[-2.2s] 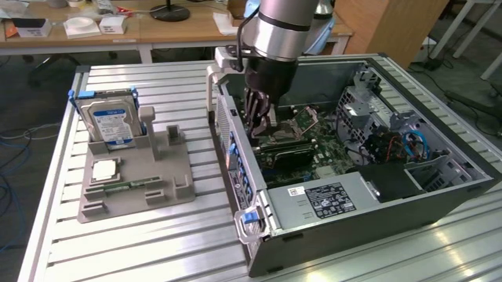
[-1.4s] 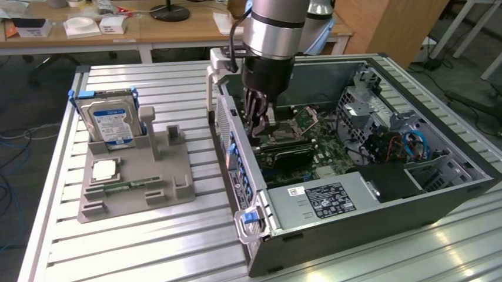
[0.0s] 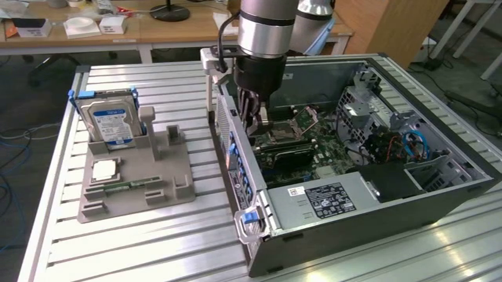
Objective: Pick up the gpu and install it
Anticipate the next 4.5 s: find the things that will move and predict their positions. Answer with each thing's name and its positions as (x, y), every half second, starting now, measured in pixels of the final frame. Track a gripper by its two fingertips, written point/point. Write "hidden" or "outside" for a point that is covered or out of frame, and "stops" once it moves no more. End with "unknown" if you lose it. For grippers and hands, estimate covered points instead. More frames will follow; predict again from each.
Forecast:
gripper: (247, 145)/(247, 145) (247, 145)/(247, 145) (247, 146)/(247, 146) (248, 143)/(248, 143) (248, 142)/(248, 142) (252, 141)/(252, 141) (259, 141)/(259, 141) (266, 141)/(266, 141) (271, 141)/(271, 141) (273, 141)/(273, 141)

